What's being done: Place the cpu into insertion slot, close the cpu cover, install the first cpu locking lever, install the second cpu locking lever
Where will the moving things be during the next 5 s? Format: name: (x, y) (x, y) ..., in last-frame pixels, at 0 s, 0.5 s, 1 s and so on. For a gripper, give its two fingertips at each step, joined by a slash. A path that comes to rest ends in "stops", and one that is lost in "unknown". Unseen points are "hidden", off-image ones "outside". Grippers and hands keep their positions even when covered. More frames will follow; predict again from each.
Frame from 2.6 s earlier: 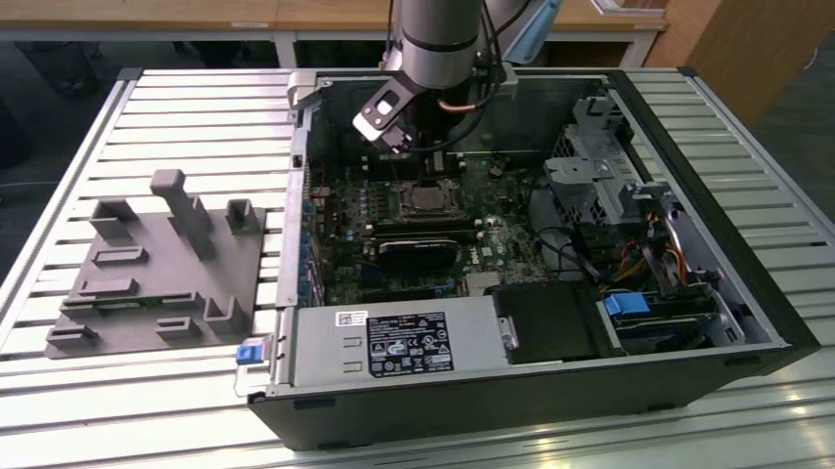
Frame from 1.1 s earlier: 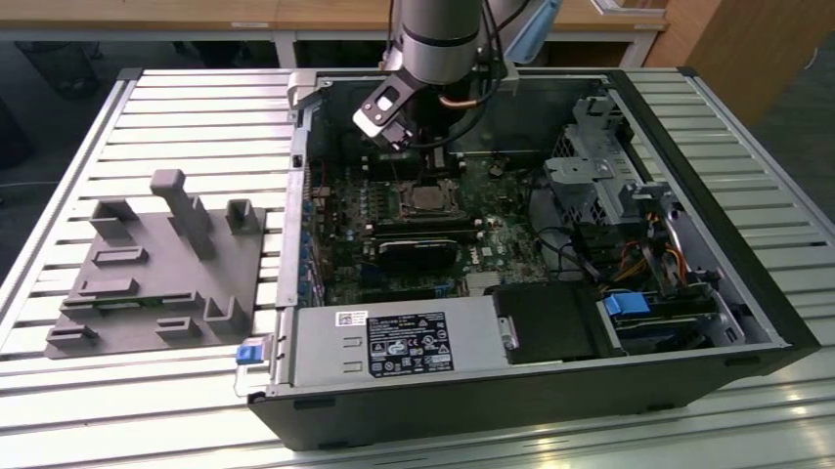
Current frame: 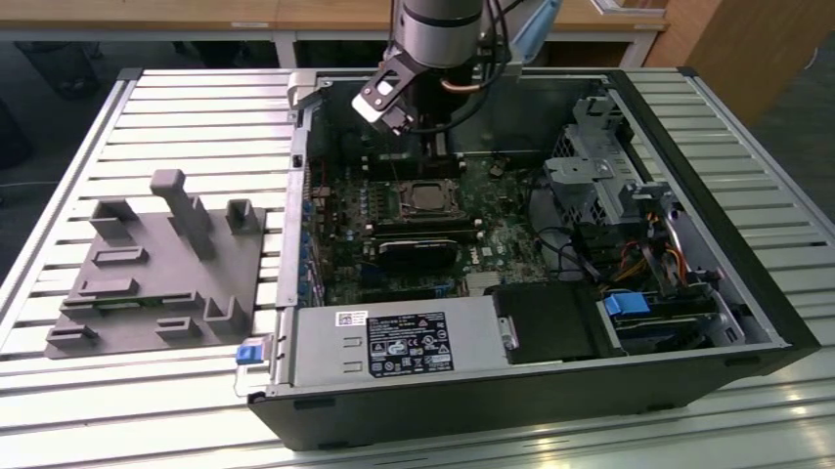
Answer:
gripper: (430, 185)/(430, 185) (431, 179)/(431, 179) (431, 174)/(431, 173) (432, 167)/(432, 167) stops

